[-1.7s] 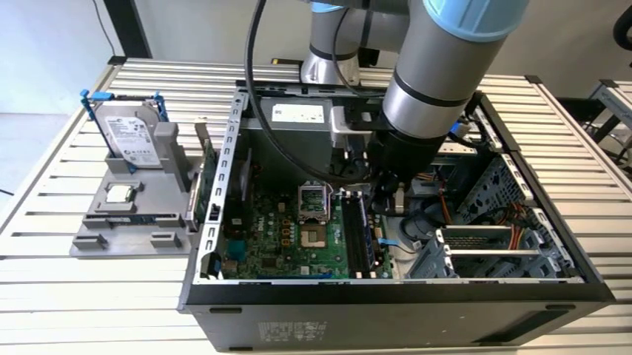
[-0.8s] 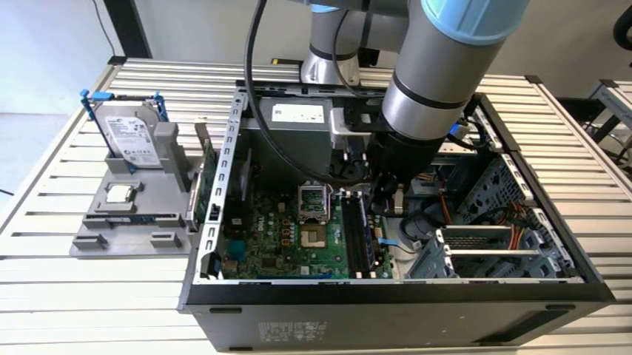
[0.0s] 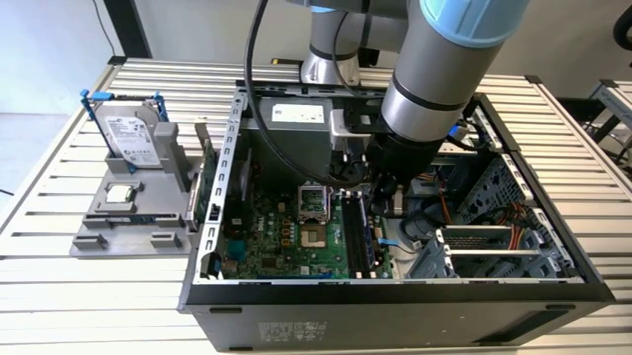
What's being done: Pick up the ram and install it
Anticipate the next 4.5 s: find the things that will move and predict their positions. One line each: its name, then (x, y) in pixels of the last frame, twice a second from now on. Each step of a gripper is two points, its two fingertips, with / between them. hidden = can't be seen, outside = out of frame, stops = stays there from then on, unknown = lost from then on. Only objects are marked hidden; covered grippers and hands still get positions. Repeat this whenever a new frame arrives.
gripper: (371, 211)/(371, 211) (370, 215)/(370, 215) (370, 216)/(370, 216) (369, 218)/(369, 218) (367, 219)/(367, 219) (366, 221)/(366, 221) (367, 219)/(367, 219) (370, 211)/(370, 211) (373, 202)/(373, 202) (376, 193)/(376, 193)

